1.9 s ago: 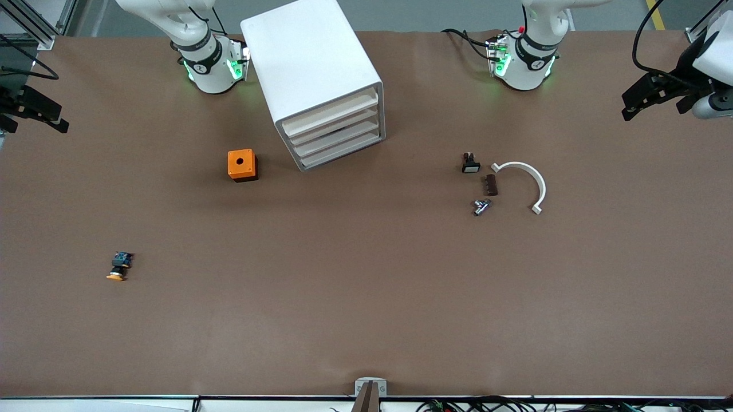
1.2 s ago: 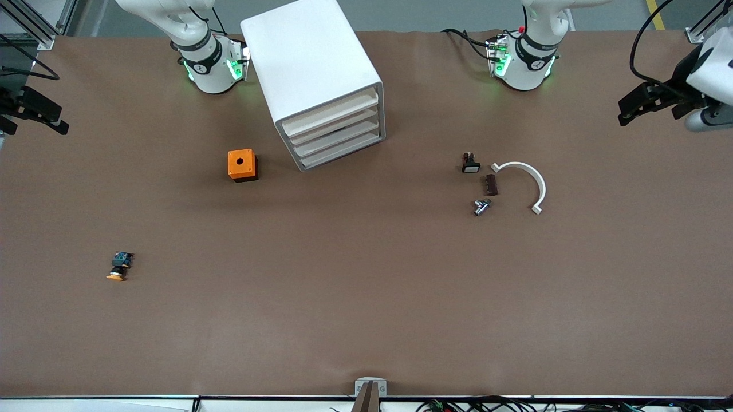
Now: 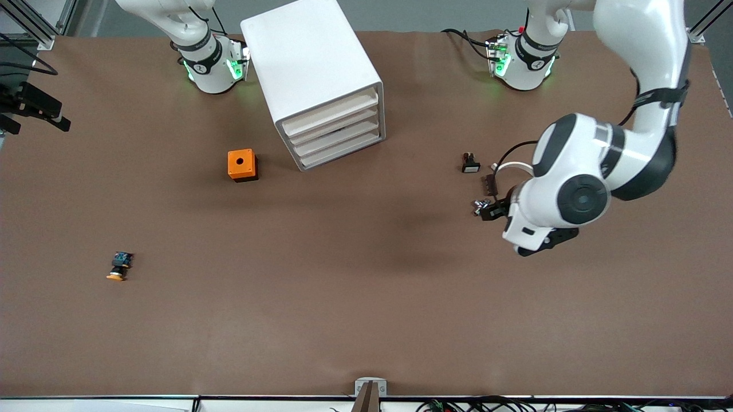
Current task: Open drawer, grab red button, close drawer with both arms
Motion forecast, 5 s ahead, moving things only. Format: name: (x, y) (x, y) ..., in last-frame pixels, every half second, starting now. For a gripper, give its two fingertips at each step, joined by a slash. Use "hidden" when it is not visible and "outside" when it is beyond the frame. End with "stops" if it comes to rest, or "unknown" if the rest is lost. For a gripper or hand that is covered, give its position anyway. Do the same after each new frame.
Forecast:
white drawer: (324, 101) (324, 101) (324, 101) (324, 101) (324, 101) (324, 101) (324, 101) (324, 101) (338, 133) (342, 142) (343, 147)
robot's left gripper: (488, 209)/(522, 195) (424, 215)/(446, 191) (392, 193)/(401, 164) (363, 174)/(362, 147) (353, 155)/(347, 136) (344, 133)/(340, 120) (342, 127)/(340, 121) (341, 125)/(340, 121) (358, 161)/(358, 158) (364, 179)/(363, 168) (393, 215)/(392, 189)
robot's right gripper: (22, 130)/(68, 128) (22, 130)/(68, 128) (49, 152)/(91, 151) (55, 184)/(92, 187) (71, 182)/(107, 191) (111, 177)/(142, 198) (144, 179)/(168, 205) (214, 170)/(234, 200) (259, 156)/(279, 186) (298, 149)/(316, 178) (325, 145)/(344, 171)

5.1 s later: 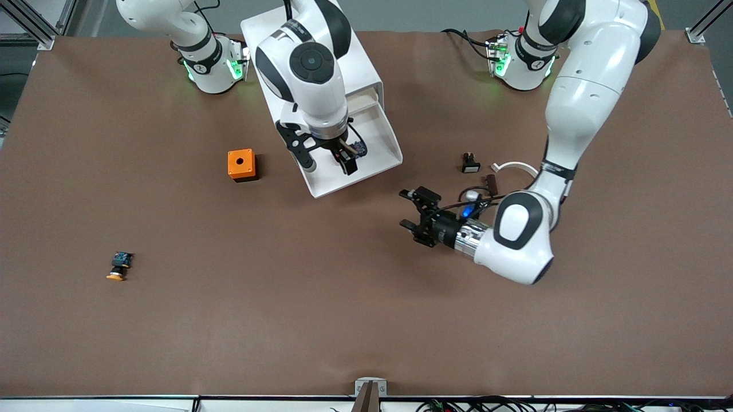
white drawer: (344, 148) (344, 148) (344, 148) (344, 148) (344, 148) (344, 148) (344, 148) (344, 148) (339, 138) (326, 106) (324, 101)
red push button with black body: (353, 152) (353, 152) (353, 152) (353, 152) (353, 152) (355, 157) (275, 186) (196, 215) (144, 233) (145, 253) (143, 262)
robot's left gripper: (401, 220)/(400, 193) (442, 235)/(442, 203) (463, 237)/(467, 200) (470, 230)/(482, 195) (461, 228)/(479, 196) (447, 233)/(469, 205) (409, 234)/(435, 214) (368, 210)/(396, 195) (348, 185)/(374, 170) (332, 160)/(356, 143) (326, 149)/(350, 132)
robot's right gripper: (328, 144)/(347, 170) (341, 136)/(360, 161) (343, 140)/(362, 164) (344, 142)/(363, 165) (350, 142)/(365, 161) (354, 148)/(363, 159) (318, 162)/(329, 173) (201, 199)/(215, 206) (141, 222)/(155, 223) (141, 246)/(155, 246) (141, 255)/(154, 255)

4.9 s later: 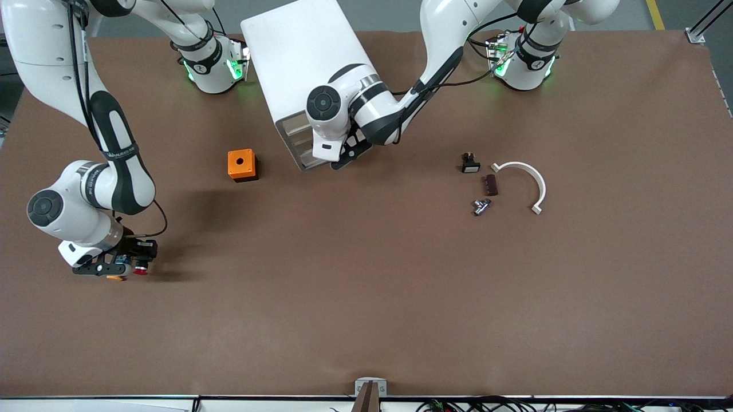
robot's left gripper: (326, 149)/(350, 132) (336, 167)/(360, 149) (407, 224)/(433, 201) (481, 235)/(512, 213) (545, 208)/(583, 190) (587, 176)/(633, 165) (627, 147)/(677, 139) (611, 142)/(660, 135) (610, 129)/(660, 123) (616, 127)/(666, 122) (627, 130)/(678, 125)
robot's right gripper: (139, 255)/(153, 255) (148, 255)/(160, 256) (148, 258)/(161, 259) (131, 259)/(160, 260) (101, 236)/(134, 235) (81, 211)/(118, 213) (55, 196)/(94, 199) (38, 189)/(80, 192) (27, 152)/(74, 155) (24, 137)/(71, 140) (30, 133)/(74, 135)

